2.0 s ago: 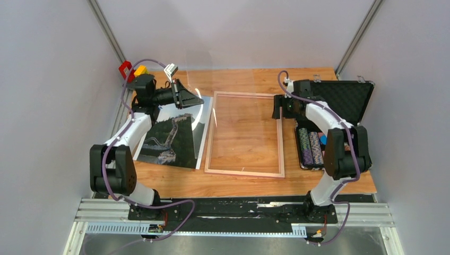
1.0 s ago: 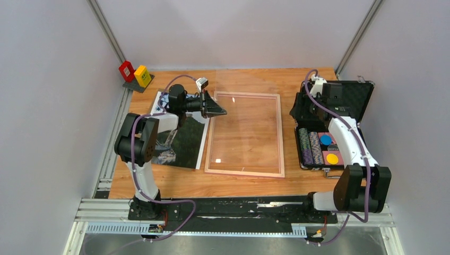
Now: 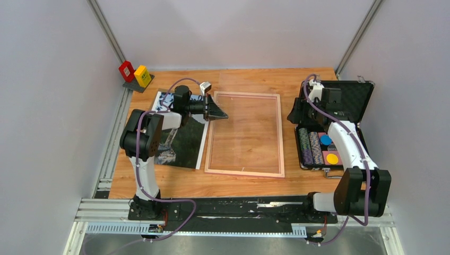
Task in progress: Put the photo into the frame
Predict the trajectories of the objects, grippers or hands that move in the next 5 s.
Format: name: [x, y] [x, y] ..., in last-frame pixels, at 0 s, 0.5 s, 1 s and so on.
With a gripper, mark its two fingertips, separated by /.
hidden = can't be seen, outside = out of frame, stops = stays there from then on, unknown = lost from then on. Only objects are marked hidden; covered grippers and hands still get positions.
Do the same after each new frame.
robot's right gripper: [288, 118]/[300, 118] [286, 119]/[298, 119] [285, 120]/[297, 120] [285, 120]/[297, 120] [284, 121]/[296, 121] [280, 125]/[291, 125] [276, 125]/[287, 125] [275, 124]/[286, 124] [274, 125]/[285, 125] [276, 129]/[285, 129] [275, 129]/[284, 130]

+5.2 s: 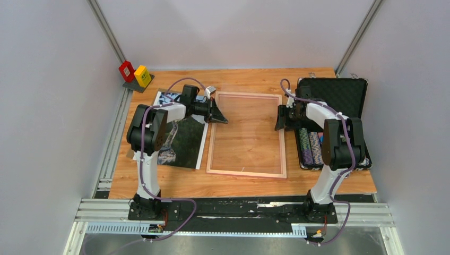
black poker chip case: [331, 124] [331, 124] [331, 124] [330, 124] [332, 129] [335, 143] [334, 146] stops
robot's left gripper: [228, 122]/[228, 122] [228, 125]/[228, 125] [228, 125]/[228, 125] [228, 127]/[228, 127] [227, 129]/[227, 129] [226, 131]/[227, 130] [225, 132]/[230, 127] [222, 131]/[232, 125] [215, 130]/[227, 126] [208, 128]/[222, 126] [202, 118]/[216, 120]

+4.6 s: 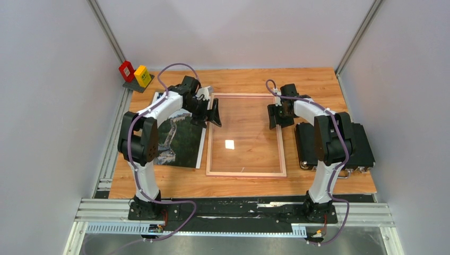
clear glazing sheet: [245, 133] [245, 133] [245, 133] [246, 133] [246, 132] [248, 129] [250, 125] stops
light wooden picture frame: [245, 133] [245, 133] [245, 133] [246, 133] [246, 132] [248, 129] [250, 125] stops
robot's left gripper: [207, 127]/[221, 125] [198, 113]/[213, 117] [181, 107]/[198, 114] [180, 109]/[197, 116] [177, 110]/[194, 117] [175, 111]/[192, 118] [166, 113]/[183, 118] [147, 120]/[164, 121] [143, 123]/[160, 123] stops
robot's right gripper: [270, 128]/[280, 127] [269, 124]/[281, 122] [275, 104]/[285, 103] [276, 106]/[283, 106] [277, 104]/[279, 104] [279, 103]/[281, 103] [282, 98]/[286, 100] [270, 91]/[283, 93] [214, 101]/[226, 96] [201, 118]/[211, 114] [202, 118]/[213, 117]

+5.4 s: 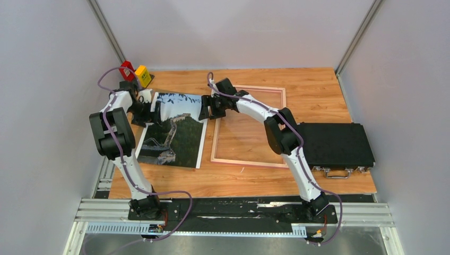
landscape photo with white back: [175, 130] [175, 130] [176, 130] [176, 130] [176, 130] [177, 130] [180, 129] [183, 122] [186, 111] [204, 93] [231, 74]
robot's left gripper: [146, 126]/[161, 126] [147, 127]/[162, 126] [147, 127]/[162, 127] [147, 127]/[162, 127] [148, 128]/[163, 128] [150, 127]/[164, 127] [155, 128]/[167, 128] [155, 130]/[168, 130] [149, 108]/[165, 110] [181, 89]/[199, 99] [226, 89]/[242, 106]
robot's right gripper: [201, 119]/[211, 119] [200, 123]/[210, 124] [199, 122]/[210, 125] [198, 121]/[209, 125] [197, 120]/[208, 125] [199, 122]/[206, 126] [200, 123]/[204, 126] [205, 126]/[205, 126] [207, 108]/[208, 108] [226, 88]/[226, 88] [246, 73]/[247, 73]

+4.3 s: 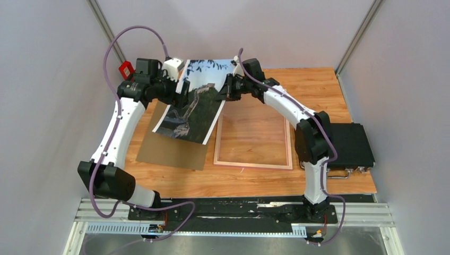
landscape photo with white back: [195, 99] [222, 80] [243, 71] [245, 75] [251, 83] [257, 89] [265, 94] [271, 99] [254, 109] [241, 116] [232, 112]
robot's left gripper: [171, 94]/[188, 102] [213, 87]/[229, 102] [239, 88]/[251, 105] [250, 86]/[257, 99] [255, 89]/[257, 92] [256, 94]/[256, 94] [262, 90]/[262, 90] [260, 87]/[260, 87] [251, 88]/[251, 88] [242, 91]/[242, 91] [225, 101]/[225, 101]
robot's right gripper: [216, 98]/[216, 99] [241, 74]/[242, 74] [255, 79]/[255, 79] [258, 80]/[259, 80] [260, 81]/[261, 82] [260, 75]/[269, 83] [287, 62]/[298, 75] [321, 56]/[330, 71] [325, 56]/[336, 71] [324, 61]/[335, 75] [322, 63]/[333, 78]

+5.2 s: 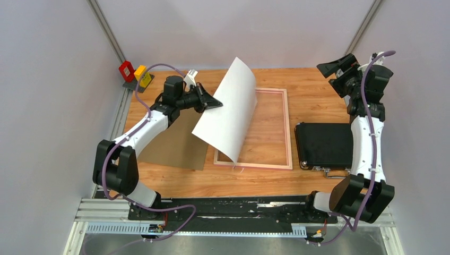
landscape photo with white back: [228, 111] [235, 119] [241, 125] [245, 122] [244, 119] [243, 118] [246, 121] [246, 122] [248, 123] stops
robot's left gripper: [222, 104]/[222, 104] [221, 109]/[221, 109] [221, 113]/[221, 113] [223, 115]/[223, 115] [221, 113]/[221, 113] [221, 112]/[221, 112] [224, 117]/[225, 115] [222, 125]/[230, 115] [223, 130]/[233, 120] [224, 129]/[235, 120] [227, 127]/[239, 120]
robot's right gripper: [319, 65]/[329, 79] [314, 67]/[325, 80] [308, 71]/[320, 84] [303, 80]/[316, 93] [299, 88]/[312, 99] [285, 96]/[301, 102] [282, 101]/[296, 105] [275, 105]/[290, 108] [274, 108]/[289, 111] [272, 108]/[287, 111] [271, 108]/[285, 111]

